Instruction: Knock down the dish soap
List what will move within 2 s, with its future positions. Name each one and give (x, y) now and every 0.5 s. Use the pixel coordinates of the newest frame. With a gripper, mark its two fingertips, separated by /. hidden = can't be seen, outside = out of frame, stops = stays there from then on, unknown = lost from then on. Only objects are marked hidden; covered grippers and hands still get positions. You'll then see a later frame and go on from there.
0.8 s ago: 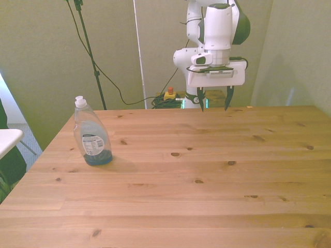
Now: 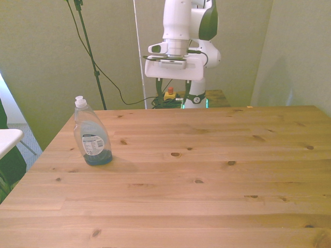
clear bottle of blue dish soap: (92, 135) (92, 135) (92, 135) (90, 140) (87, 147)
robot gripper: (160, 102)/(183, 104) (122, 104)/(134, 105) (95, 108)/(99, 109) (86, 119)/(88, 119) (83, 133)/(85, 134)

